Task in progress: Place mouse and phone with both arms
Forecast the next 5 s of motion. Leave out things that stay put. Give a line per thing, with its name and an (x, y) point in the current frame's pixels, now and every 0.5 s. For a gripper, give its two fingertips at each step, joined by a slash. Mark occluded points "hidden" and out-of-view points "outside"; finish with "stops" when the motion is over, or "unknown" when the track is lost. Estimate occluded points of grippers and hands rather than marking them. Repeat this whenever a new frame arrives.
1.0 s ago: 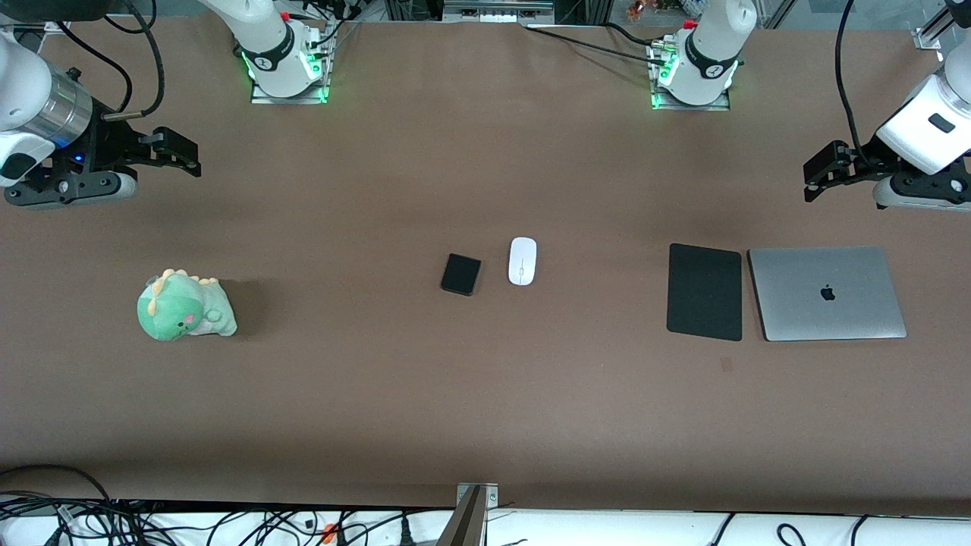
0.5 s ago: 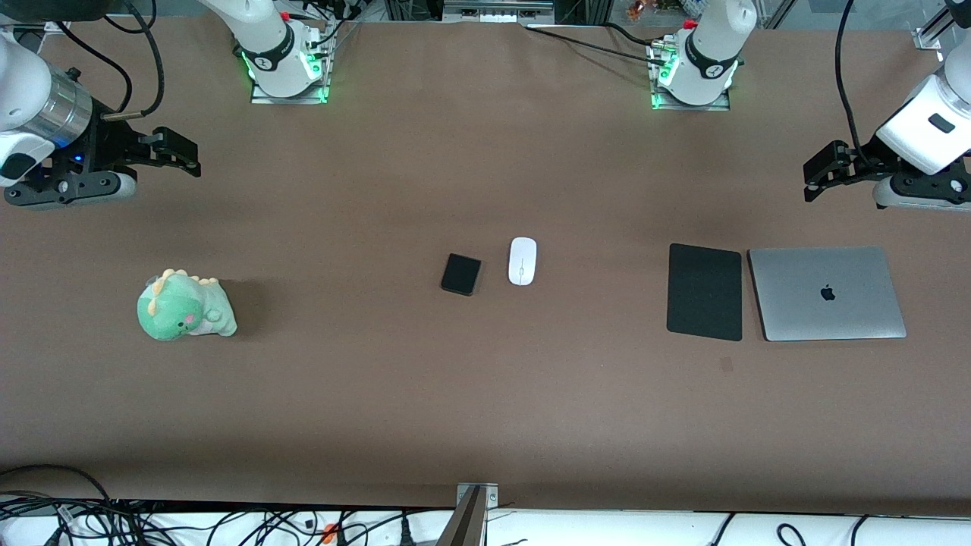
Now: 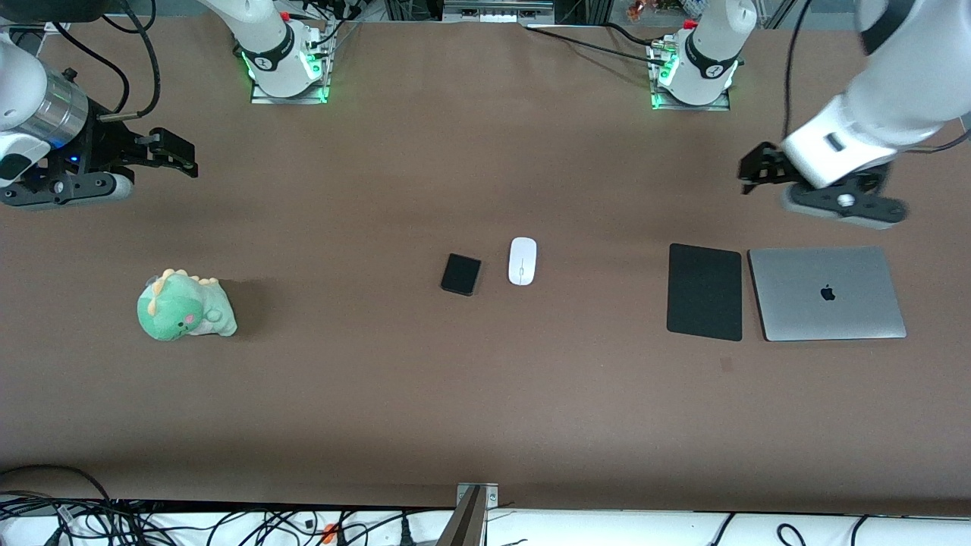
white computer mouse: (522, 261) (522, 261) (522, 261) (522, 261) (522, 261) (524, 263) (529, 268) hidden hidden (718, 296) (705, 293)
robot's left gripper: (743, 188)/(804, 201) (621, 217)/(672, 228) (539, 238)/(585, 244) (509, 257)/(549, 263) (505, 258)/(542, 265) (506, 260)/(534, 265) (531, 271)/(558, 274) (624, 279)/(655, 282) (710, 287)/(740, 296) (706, 292)/(732, 300) (689, 291)/(719, 300)
robot's right gripper: (133, 180)/(192, 172) (133, 181)/(191, 174) (124, 181)/(182, 175) (120, 181)/(179, 174) (120, 180)/(179, 174) (127, 182)/(185, 175) (129, 183)/(187, 176) (197, 209)/(251, 208) (341, 242)/(387, 250) (427, 256)/(466, 267) (447, 260)/(482, 272)

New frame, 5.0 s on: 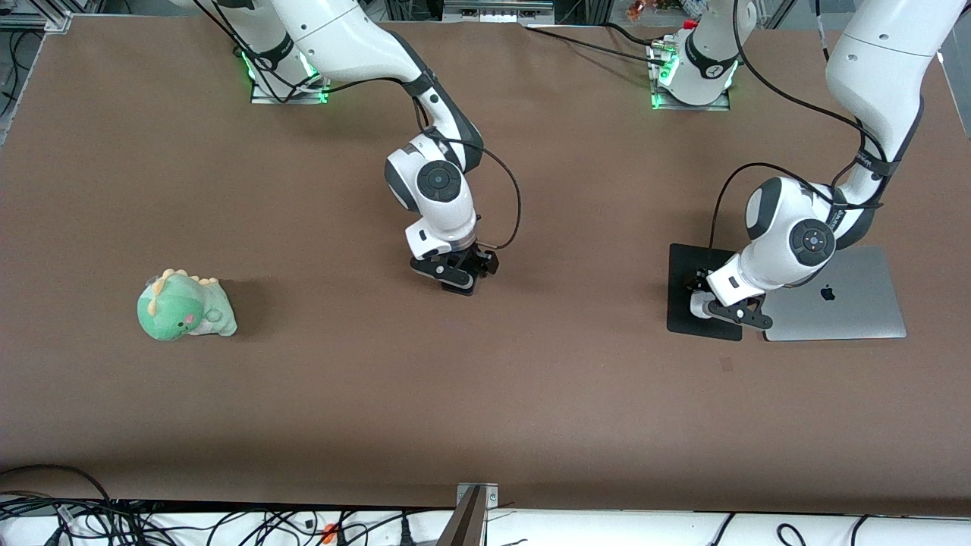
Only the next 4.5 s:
black folded phone: (461, 275) (461, 275) (461, 275) (461, 275) (440, 282) (365, 295) (308, 298) (293, 299) stops
robot's left gripper: (689, 291)/(721, 300) (720, 287)/(764, 299) (757, 259)/(812, 274) (790, 225)/(854, 237) (812, 196)/(876, 199) (806, 184)/(871, 187) (801, 173)/(867, 176) (795, 171)/(860, 174) stops
robot's right gripper: (447, 261)/(483, 272) (446, 262)/(482, 273) (442, 263)/(479, 274) (443, 263)/(478, 274) (434, 271)/(465, 279) (325, 292)/(360, 292) (272, 292)/(306, 289) (272, 294)/(308, 292) (246, 260)/(291, 258) (186, 199)/(236, 196)

